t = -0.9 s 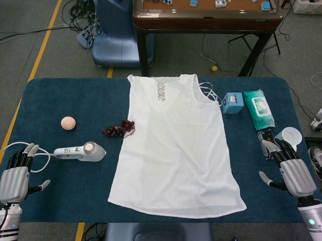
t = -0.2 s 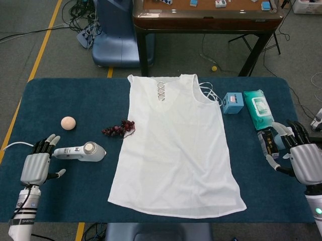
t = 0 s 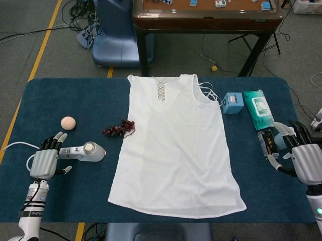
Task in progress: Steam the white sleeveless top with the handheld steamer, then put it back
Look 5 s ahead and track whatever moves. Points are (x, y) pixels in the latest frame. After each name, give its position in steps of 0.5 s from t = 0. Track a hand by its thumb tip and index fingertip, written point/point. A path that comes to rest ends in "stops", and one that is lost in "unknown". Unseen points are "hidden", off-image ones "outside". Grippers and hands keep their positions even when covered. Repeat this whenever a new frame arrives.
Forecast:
white handheld steamer: (82, 153) (82, 153) (82, 153) (82, 152) (85, 150) (88, 148) (97, 148) (118, 153) (133, 156) (138, 159) (146, 162)
left robot hand: (71, 167)/(66, 134) (77, 162)/(74, 134) (77, 157)/(76, 134) (76, 155)/(77, 139) (78, 152)/(79, 141) (80, 150)/(82, 140) (89, 150)/(91, 140) (108, 153)/(112, 143) (123, 156)/(128, 145) (128, 158)/(134, 148) (136, 160)/(142, 150)
right robot hand: (268, 155)/(274, 123) (272, 157)/(278, 125) (274, 157)/(281, 125) (275, 158)/(282, 126) (273, 161)/(279, 128) (258, 170)/(258, 139) (240, 179)/(230, 154) (226, 184)/(208, 166) (220, 188)/(202, 170) stops

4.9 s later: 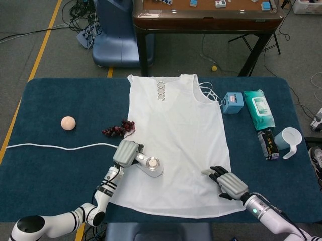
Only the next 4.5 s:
white handheld steamer: (146, 163) (144, 157) (142, 151) (143, 157) (143, 171) (140, 182) (132, 182) (115, 168) (96, 150) (88, 146)
left robot hand: (136, 162)/(142, 152) (134, 156)/(141, 146) (132, 151)/(138, 141) (133, 157)/(139, 147) (133, 169)/(141, 159) (130, 179)/(139, 170) (121, 179)/(130, 170) (105, 167)/(112, 157) (87, 151)/(91, 141) (80, 148)/(83, 137)
right robot hand: (220, 189)/(202, 172) (220, 189)/(202, 171) (220, 189)/(202, 171) (220, 189)/(201, 172) (220, 190)/(201, 173) (220, 191)/(202, 174) (220, 182)/(204, 165) (225, 169)/(215, 145) (233, 165)/(227, 133) (235, 167)/(230, 134)

